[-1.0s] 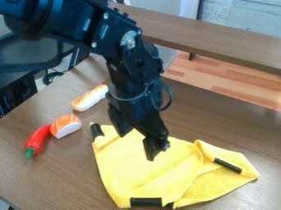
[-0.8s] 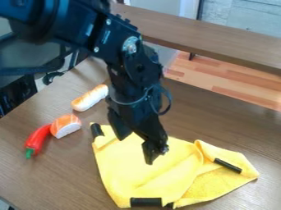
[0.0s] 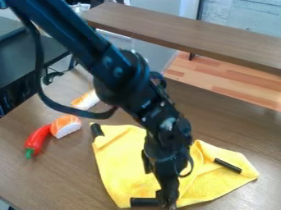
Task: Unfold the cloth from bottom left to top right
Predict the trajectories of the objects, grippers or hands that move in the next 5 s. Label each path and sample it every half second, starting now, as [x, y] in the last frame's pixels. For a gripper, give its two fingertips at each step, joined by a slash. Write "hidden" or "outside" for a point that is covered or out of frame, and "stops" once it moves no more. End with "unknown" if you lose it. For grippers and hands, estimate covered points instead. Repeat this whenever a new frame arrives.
yellow cloth: [163, 167] [163, 167] [163, 167] [162, 170] [162, 173] [166, 171] [166, 166] [168, 157] [168, 150] [167, 147] [166, 146]
black robot gripper: [155, 184]/[169, 208] [153, 192]/[164, 208] [149, 204]/[156, 208] outside outside [136, 151]/[140, 150] [142, 137]/[146, 137] [154, 114]/[158, 115] [162, 97]/[167, 98] [167, 91]/[171, 92] [171, 92]/[176, 93]

